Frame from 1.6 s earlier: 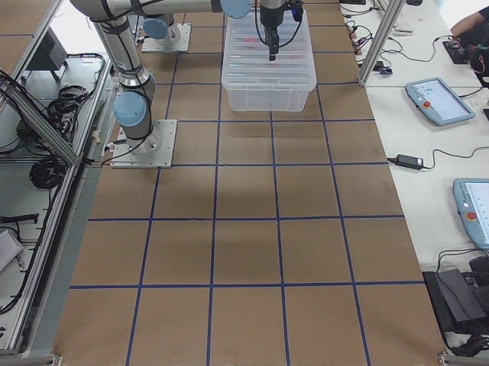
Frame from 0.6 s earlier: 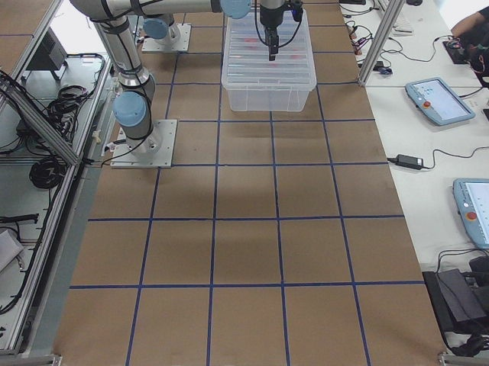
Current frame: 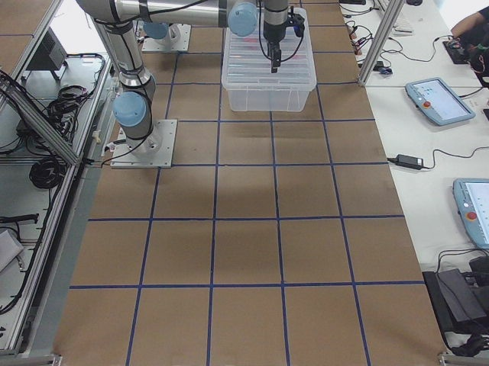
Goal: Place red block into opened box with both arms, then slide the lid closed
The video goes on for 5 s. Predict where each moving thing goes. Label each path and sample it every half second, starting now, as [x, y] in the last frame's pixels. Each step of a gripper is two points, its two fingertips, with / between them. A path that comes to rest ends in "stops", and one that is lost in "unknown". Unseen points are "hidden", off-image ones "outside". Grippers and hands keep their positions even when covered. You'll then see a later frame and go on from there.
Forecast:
clear plastic lid: [268, 47] [268, 48] [269, 48] [269, 50] [270, 56] [271, 63] [271, 68] [271, 71] [271, 74] stops
left gripper: [274, 72]/[274, 69] [275, 84]/[275, 80] [275, 95]/[275, 91] [276, 103]/[276, 100] [277, 110]/[277, 106] [277, 118]/[277, 115] [277, 124]/[277, 120] [277, 126]/[277, 122] [278, 129]/[278, 125] [275, 112]/[275, 109] [271, 82]/[271, 79]

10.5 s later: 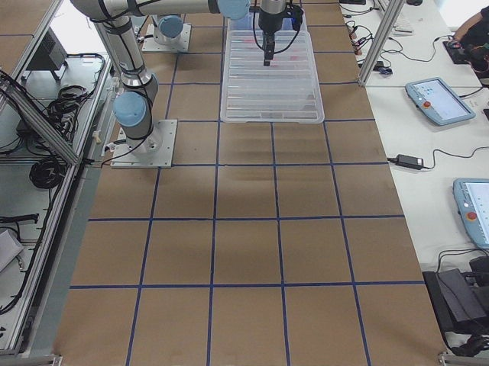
clear plastic lid: [271, 75] [271, 75] [271, 75] [271, 75] [271, 75] [271, 75] [271, 75] [271, 75] [271, 73] [271, 69] [270, 64]
left gripper: [267, 66]/[267, 63] [266, 66]/[266, 63] [266, 67]/[266, 64] [266, 73]/[266, 70] [267, 82]/[267, 79] [266, 102]/[266, 98] [266, 127]/[266, 123] [265, 146]/[265, 141] [265, 144]/[265, 140] [267, 138]/[267, 133] [269, 130]/[269, 126]

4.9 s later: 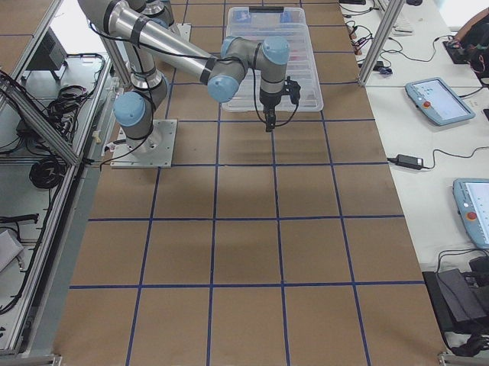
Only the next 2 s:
clear plastic lid: [270, 66] [270, 57] [270, 50] stops
left gripper: [269, 132]/[269, 127] [268, 120]/[268, 116] [268, 111]/[268, 107] [270, 108]/[270, 104] [272, 105]/[272, 101]

